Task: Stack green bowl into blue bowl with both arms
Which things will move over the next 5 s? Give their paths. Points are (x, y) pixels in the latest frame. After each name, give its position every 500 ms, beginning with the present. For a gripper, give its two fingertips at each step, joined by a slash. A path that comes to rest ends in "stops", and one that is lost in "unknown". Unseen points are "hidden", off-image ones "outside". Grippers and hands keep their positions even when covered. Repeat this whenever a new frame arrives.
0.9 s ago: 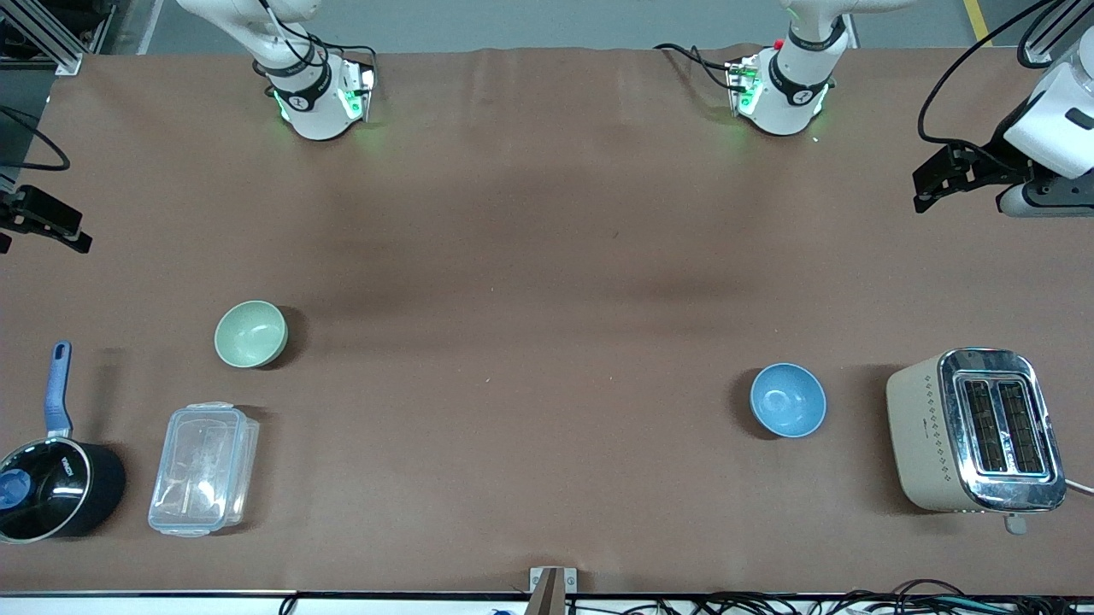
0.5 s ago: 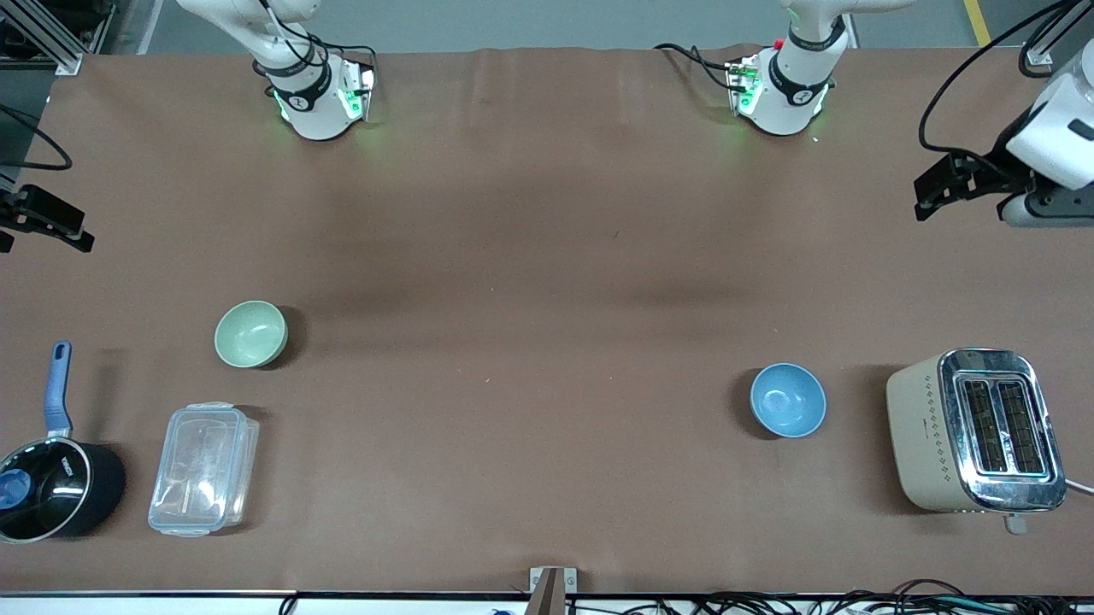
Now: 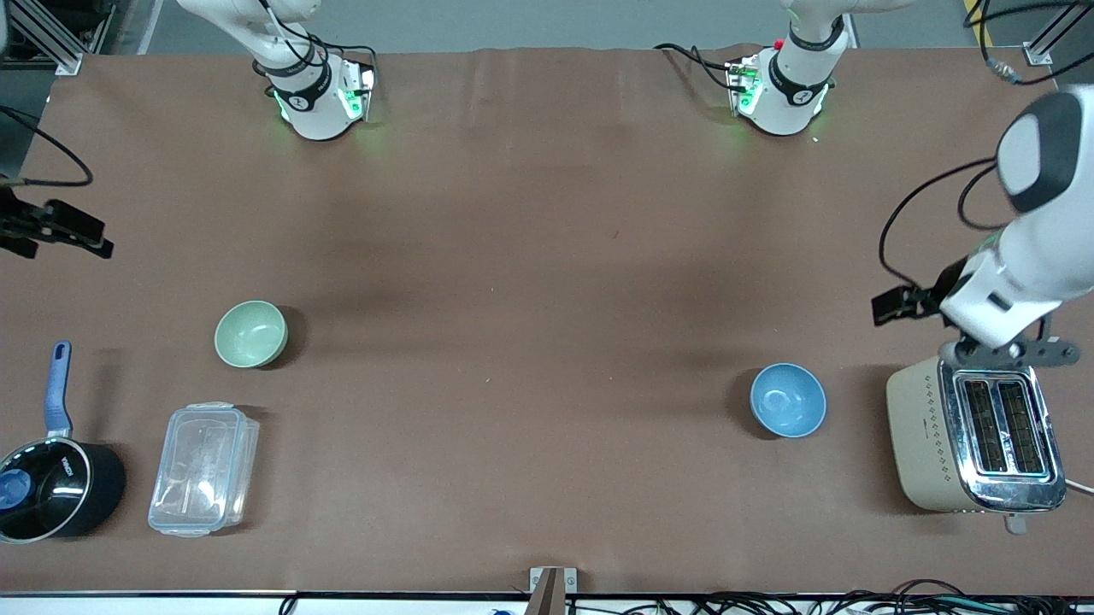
green bowl: (251, 333) (251, 333) (251, 333) (251, 333) (256, 322) (250, 320) (299, 326) (389, 319) (442, 307) (506, 296) (516, 296)
blue bowl: (788, 400) (788, 400) (788, 400) (788, 400) (773, 396) (686, 368) (567, 325) (511, 319) stops
robot's left gripper: (879, 319)/(942, 319) (833, 373)/(886, 374) (816, 393)/(860, 392) (808, 398)/(829, 398) (804, 400)/(806, 400) (727, 371)/(729, 371) (597, 324)/(599, 324) (540, 320)/(542, 320) (537, 337)/(567, 336) (670, 351)/(728, 345) (818, 323)/(885, 318)
robot's right gripper: (38, 252)/(108, 252) (156, 303)/(208, 303) (209, 317)/(253, 315) (221, 317)/(258, 316) (228, 326)/(233, 326) (215, 317)/(218, 318) (266, 323)/(269, 323) (355, 313)/(358, 314) (408, 300)/(411, 300) (472, 290)/(474, 291) (483, 289)/(485, 290)

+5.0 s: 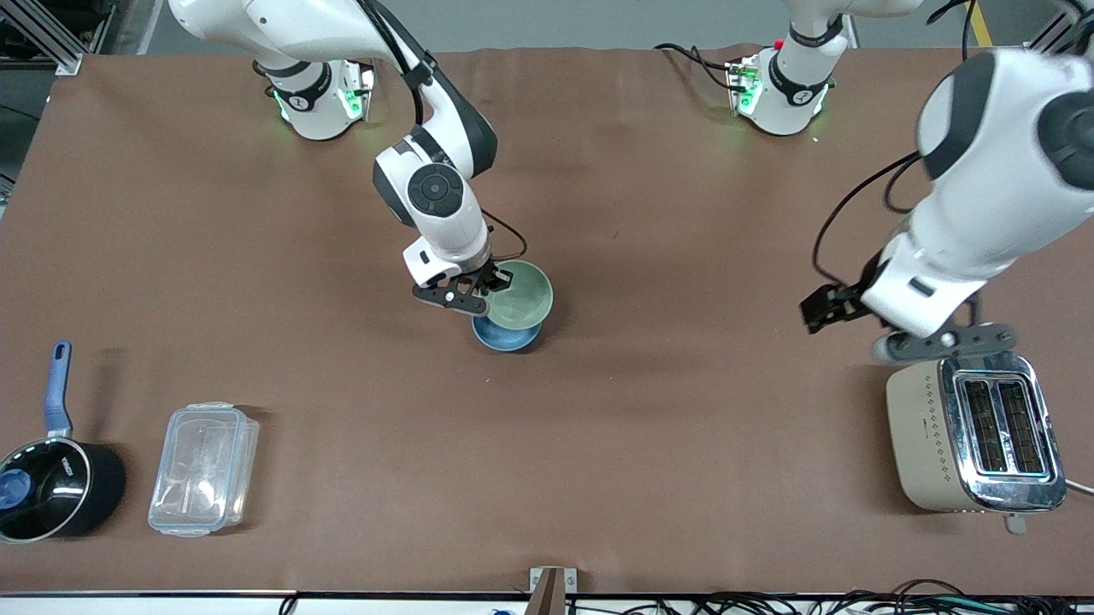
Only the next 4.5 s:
robot's left gripper: (812, 327)/(878, 322) (883, 270)/(957, 269) (891, 230)/(964, 233) (877, 203)/(951, 207) (880, 203)/(954, 207) (880, 203)/(954, 204) (892, 202)/(967, 205) stops
robot's right gripper: (483, 289)/(485, 290) (479, 294)/(481, 294) (479, 296)/(482, 296) (460, 299)/(493, 308) (329, 302)/(382, 315) (129, 283)/(193, 291) outside/(54, 225) outside/(68, 210) (23, 201)/(103, 201) outside/(81, 191)

